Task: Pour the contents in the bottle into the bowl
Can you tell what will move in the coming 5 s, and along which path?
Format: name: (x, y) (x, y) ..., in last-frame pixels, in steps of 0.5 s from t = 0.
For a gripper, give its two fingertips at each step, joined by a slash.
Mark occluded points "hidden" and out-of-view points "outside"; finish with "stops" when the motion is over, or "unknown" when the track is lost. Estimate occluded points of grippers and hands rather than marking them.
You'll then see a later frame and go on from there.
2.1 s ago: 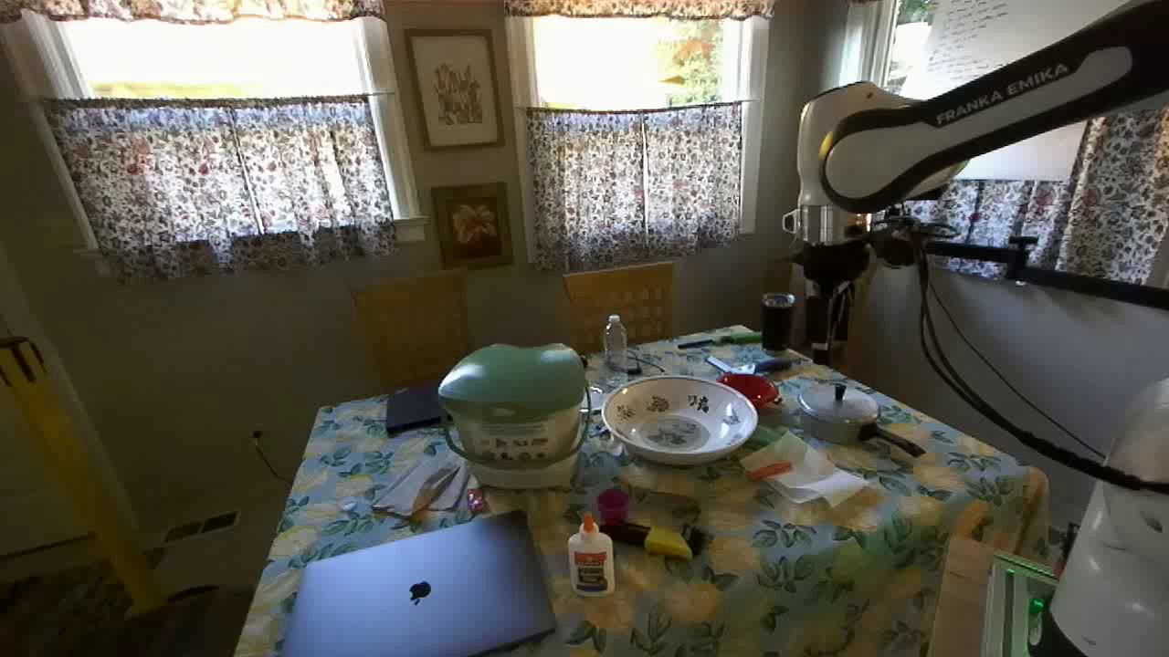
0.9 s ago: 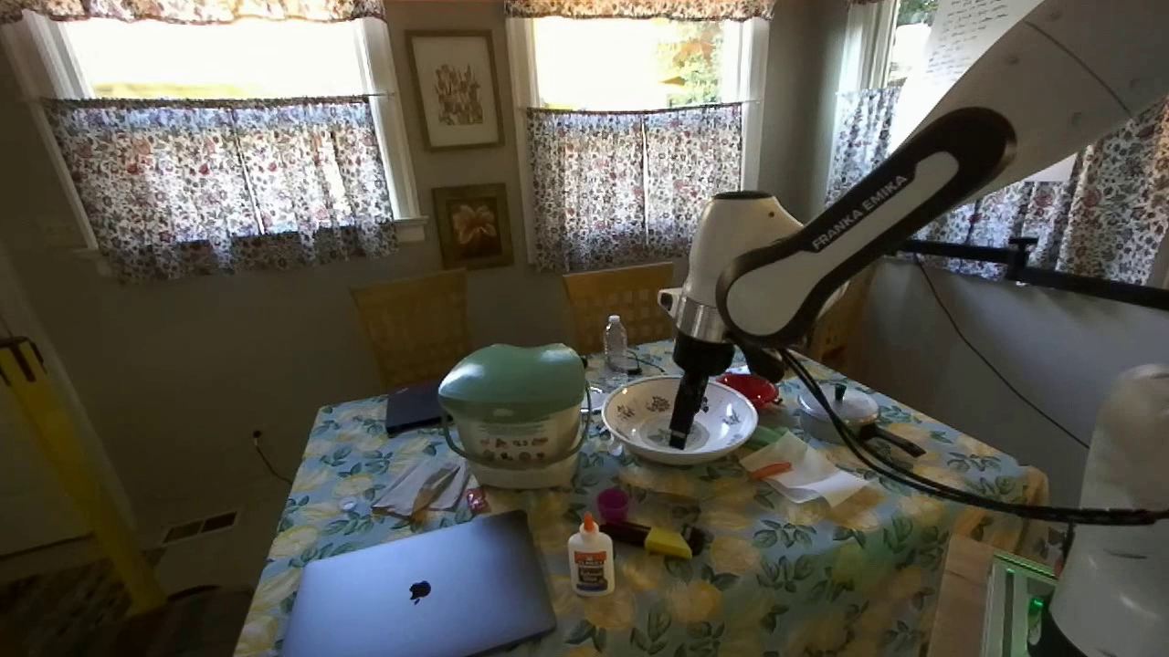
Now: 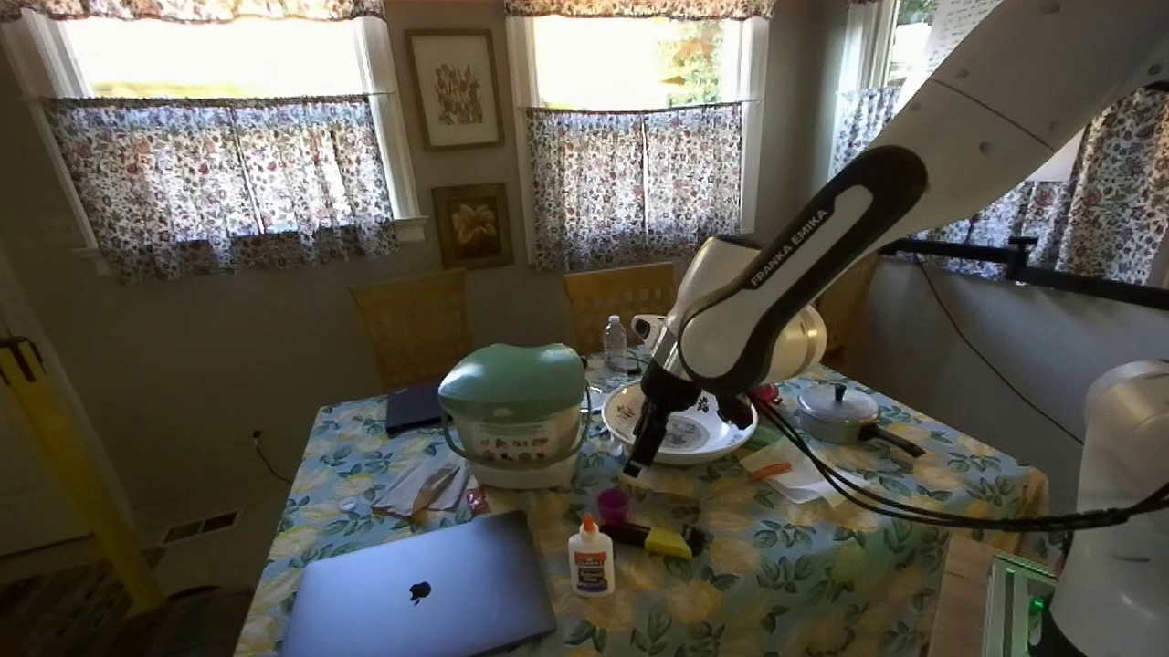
gripper: (638, 436)/(629, 471) (613, 483)/(602, 528) (639, 495)/(635, 543) (645, 492)/(648, 542) (649, 479)/(653, 526) (623, 517)/(624, 562) (621, 543)/(622, 590) (617, 541)/(618, 588) (609, 537)/(613, 585) (604, 549)/(606, 583) (592, 559)/(593, 585)

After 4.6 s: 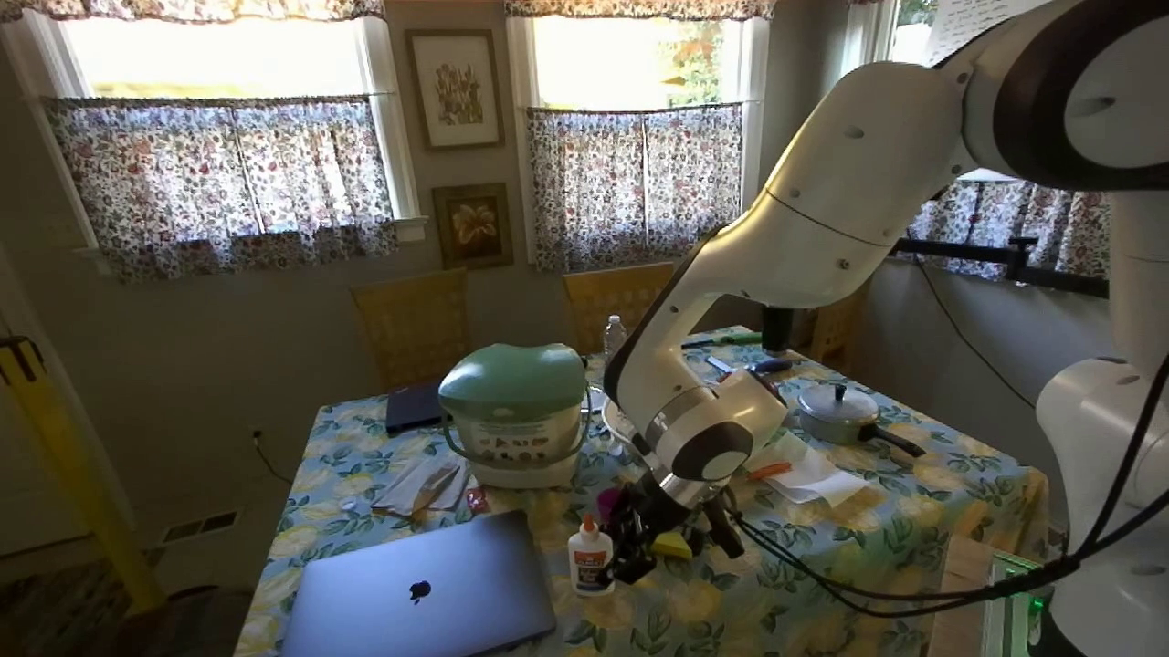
white glue bottle with orange cap: (590, 558) (584, 549) (578, 539) (585, 517) (625, 445) (675, 367) (734, 313) (752, 301) (742, 296) (723, 292) (704, 295)
gripper: (600, 547)/(602, 581) (592, 567)/(593, 587) (588, 570)/(589, 585) (581, 527)/(580, 540) (628, 473)/(628, 480) (660, 384)/(660, 382) (725, 323)/(731, 317) (738, 315)/(746, 308) (734, 315)/(741, 308) (712, 302)/(718, 292) (691, 311)/(697, 300)

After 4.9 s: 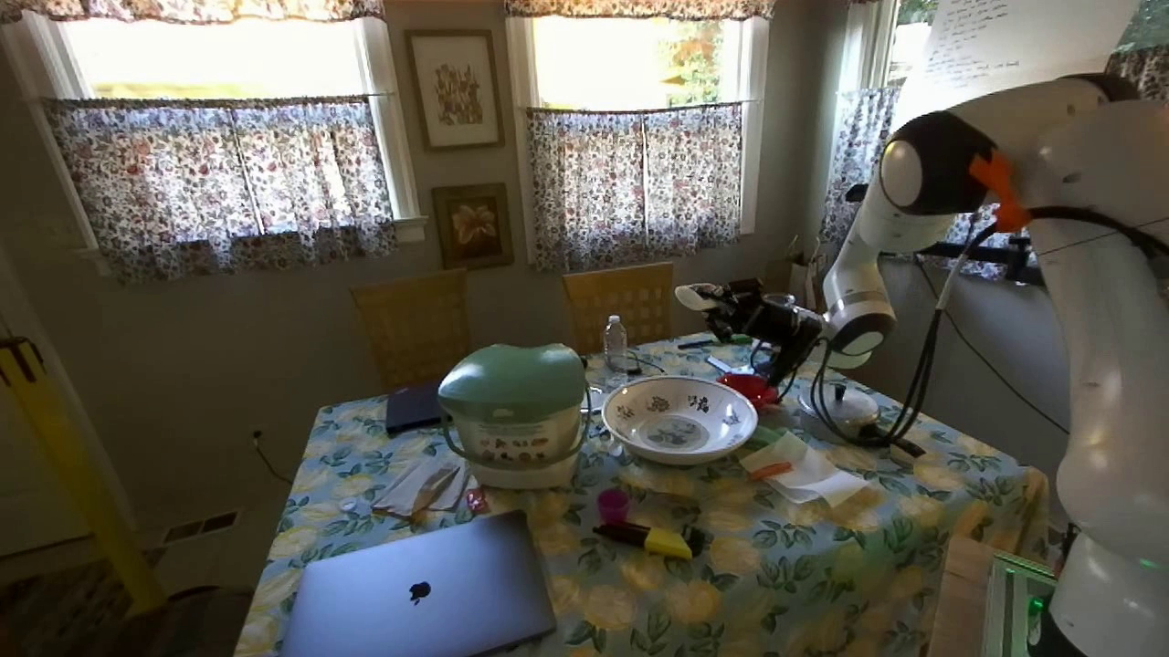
white glue bottle with orange cap: (705, 297) (700, 290) (695, 282) (687, 279) (673, 293) (670, 299) (670, 300) (669, 302) (669, 303) (663, 309) (650, 337)
gripper: (694, 306)/(700, 295) (692, 310)/(698, 299) (687, 273)/(696, 263) (675, 281)/(684, 271) (662, 296)/(669, 287) (660, 303)/(667, 293) (660, 304)/(667, 295) (658, 305)/(665, 296) (659, 305)/(666, 296) (658, 306)/(665, 296) (633, 342)/(640, 330)

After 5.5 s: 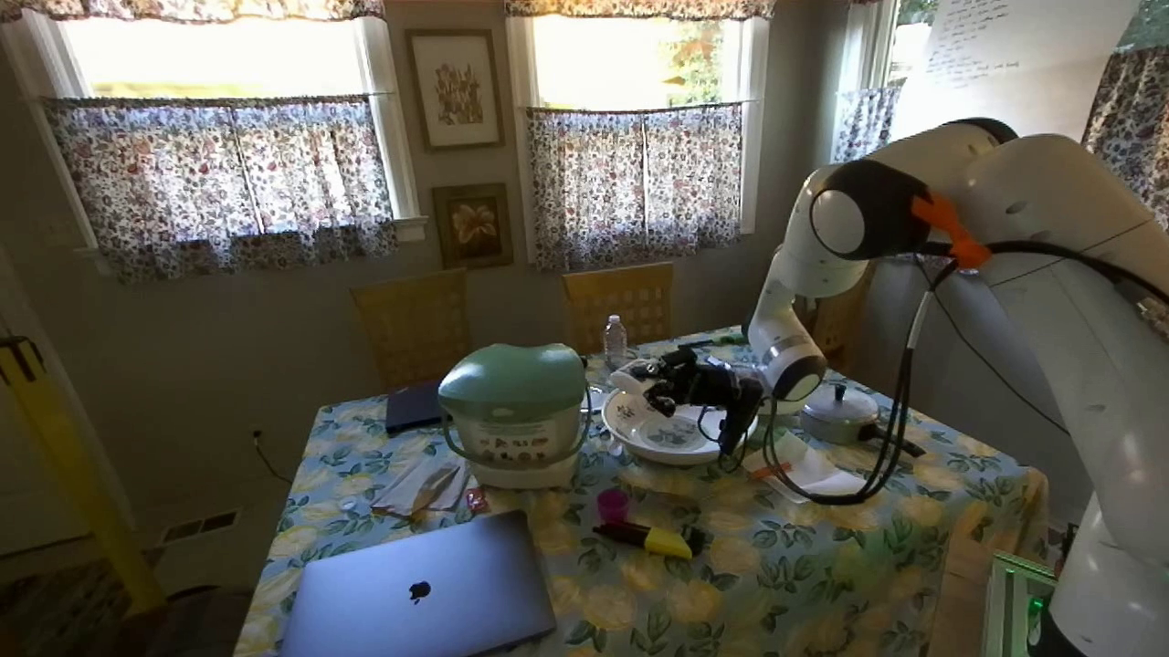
white glue bottle with orange cap: (636, 383) (641, 399) (639, 433) (638, 468) (647, 496) (646, 494) (633, 490) (623, 488) (611, 482) (599, 484) (587, 490)
gripper: (632, 389)/(636, 377) (639, 419)/(641, 409) (644, 454)/(645, 448) (647, 491)/(650, 490) (657, 512)/(662, 515) (655, 504)/(659, 508) (641, 497)/(644, 505) (634, 503)/(636, 512) (617, 486)/(618, 496) (605, 494)/(607, 504) (594, 500)/(595, 510)

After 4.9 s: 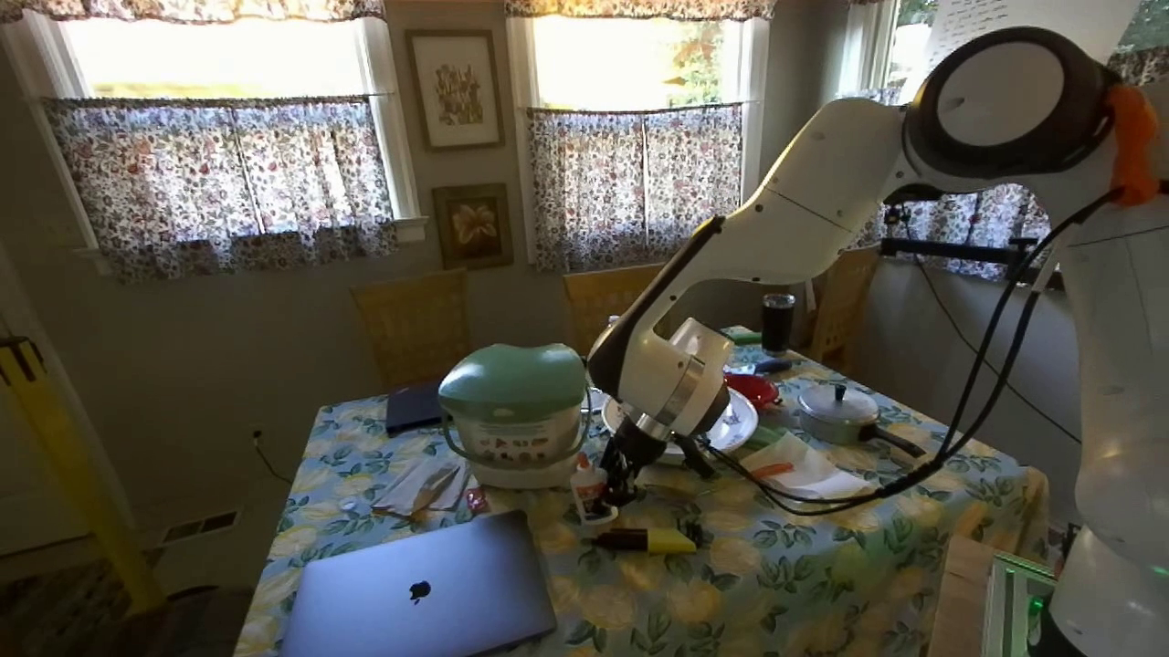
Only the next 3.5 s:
white glue bottle with orange cap: (590, 491) (572, 495) (566, 505) (571, 510) stops
black and yellow tube: (647, 538) (647, 538) (647, 538) (648, 538) (661, 537) (687, 535) stops
gripper: (596, 500)/(598, 510) (571, 500)/(571, 511) (571, 518)/(571, 531) (571, 504)/(574, 539) (641, 538)/(643, 580) (686, 529)/(684, 572) (685, 497)/(685, 537) (681, 459)/(679, 490)

